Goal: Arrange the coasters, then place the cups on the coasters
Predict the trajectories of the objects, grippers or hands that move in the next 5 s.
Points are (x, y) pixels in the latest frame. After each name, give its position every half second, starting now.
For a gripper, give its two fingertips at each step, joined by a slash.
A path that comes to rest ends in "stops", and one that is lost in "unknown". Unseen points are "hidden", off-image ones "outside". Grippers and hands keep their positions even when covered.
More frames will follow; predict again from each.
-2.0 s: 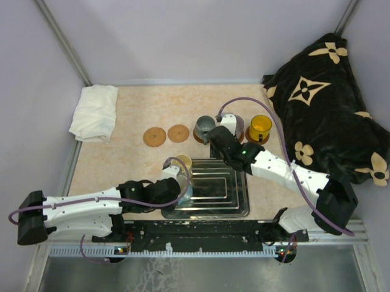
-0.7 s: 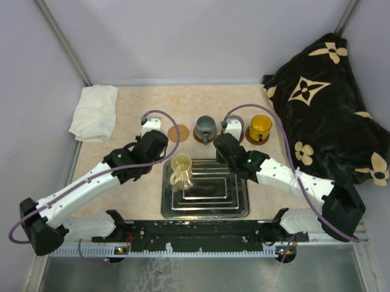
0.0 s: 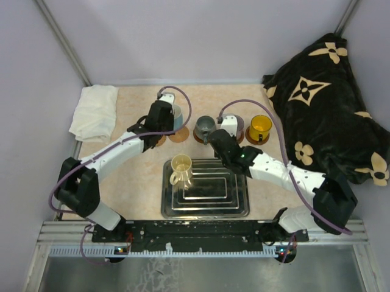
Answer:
light blue mug: (174, 117) (179, 122) (181, 124) (181, 124) (180, 123) (179, 124) (179, 125) hidden hidden (176, 126) (176, 126)
robot's left gripper: (168, 125)/(171, 125) (173, 128)/(176, 128) (175, 128)/(178, 128) (174, 130)/(177, 131) (174, 131)/(177, 131) (174, 131)/(177, 131) (174, 133)/(177, 133) (169, 134)/(180, 134) (163, 131)/(184, 130) (162, 150)/(180, 153) (165, 170)/(179, 173)

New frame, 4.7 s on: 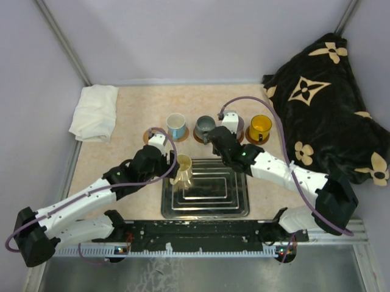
cream mug: (182, 168) (182, 168) (182, 168) (181, 168) (181, 167) (180, 167) (174, 166) (162, 154) (157, 145) (153, 139) (152, 133)
robot's left gripper: (163, 162)/(179, 165) (166, 172)/(179, 176) (168, 176)/(179, 179) (171, 176)/(180, 179) (173, 177)/(177, 178) (173, 177)/(176, 178) (168, 170)/(171, 171) (157, 156)/(160, 156) (145, 146)/(149, 146) (142, 137)/(145, 137) (147, 132)/(150, 131)
robot's right gripper: (217, 141)/(223, 141) (220, 143)/(226, 143) (225, 149)/(231, 149) (227, 153)/(233, 153) (227, 153)/(233, 153) (227, 154)/(233, 154) (227, 155)/(233, 155) (228, 157)/(233, 157) (228, 159)/(233, 159) stops

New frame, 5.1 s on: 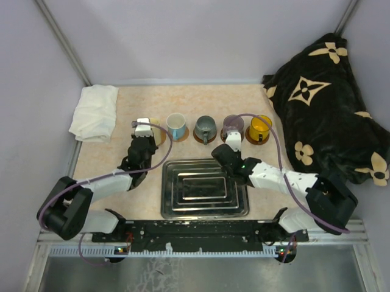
cream mug: (152, 132) (153, 126) (153, 126) (155, 126) (155, 126) (154, 127) (154, 128) (154, 129) (155, 127) (157, 125) (157, 124)
round cork coaster: (155, 137) (155, 137) (155, 137) (155, 136) (155, 136) (155, 135) (155, 135) (154, 133) (155, 132) (156, 129) (156, 128)
robot's left gripper: (147, 131)/(150, 131) (148, 124)/(151, 124) (148, 125)/(151, 124) (150, 124)/(153, 124) (150, 124)/(153, 124) (149, 127)/(152, 126) (149, 131)/(152, 130) (148, 137)/(153, 136) (149, 130)/(156, 129) (153, 127)/(153, 127) (150, 124)/(150, 124)

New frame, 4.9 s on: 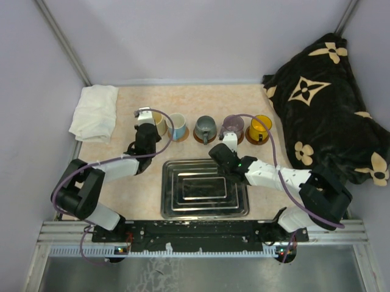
cream mug: (157, 124) (156, 125) (156, 125) (156, 125) (156, 125) (156, 125) (156, 125) (156, 124) (155, 123) (152, 121) (145, 116)
robot's left gripper: (151, 126)/(151, 126) (146, 118)/(153, 117) (145, 111)/(147, 111) (145, 108)/(146, 108) (149, 128)/(154, 127) (149, 134)/(157, 133) (149, 131)/(157, 131) (149, 130)/(156, 129) (151, 129)/(153, 128) (148, 129)/(150, 129) (145, 121)/(147, 121)

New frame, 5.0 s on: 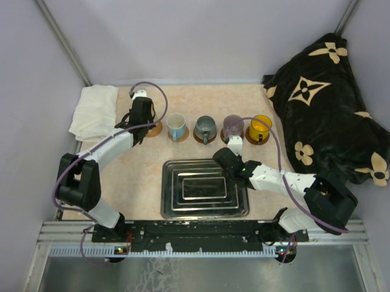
cream mug: (145, 116) (147, 117) (146, 118) (147, 119) (147, 121) (147, 123) (147, 126) stops
robot's left gripper: (145, 121)/(147, 120) (146, 121)/(148, 121) (144, 122)/(147, 122) (146, 124)/(148, 124) (146, 125)/(148, 125) (146, 127)/(148, 127) (146, 130)/(148, 130) (145, 133)/(147, 133) (146, 133)/(148, 133) (143, 134)/(152, 133) (140, 137)/(151, 136)

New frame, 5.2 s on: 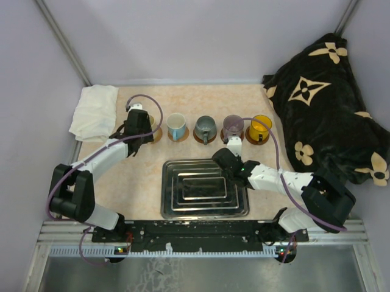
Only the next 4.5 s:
robot's left gripper: (137, 137)/(149, 135) (136, 141)/(147, 139) (135, 143)/(148, 140) (137, 142)/(152, 138) (135, 143)/(150, 140) (134, 143)/(148, 140) (133, 144)/(147, 141) (133, 142)/(149, 138) (127, 131)/(147, 125) (109, 140)/(130, 130)
robot's right gripper: (225, 167)/(230, 167) (225, 167)/(230, 167) (225, 167)/(230, 167) (225, 167)/(230, 167) (225, 167)/(230, 167) (225, 167)/(230, 167) (225, 167)/(230, 167) (225, 167)/(230, 167) (230, 158)/(242, 159) (271, 133)/(293, 144)

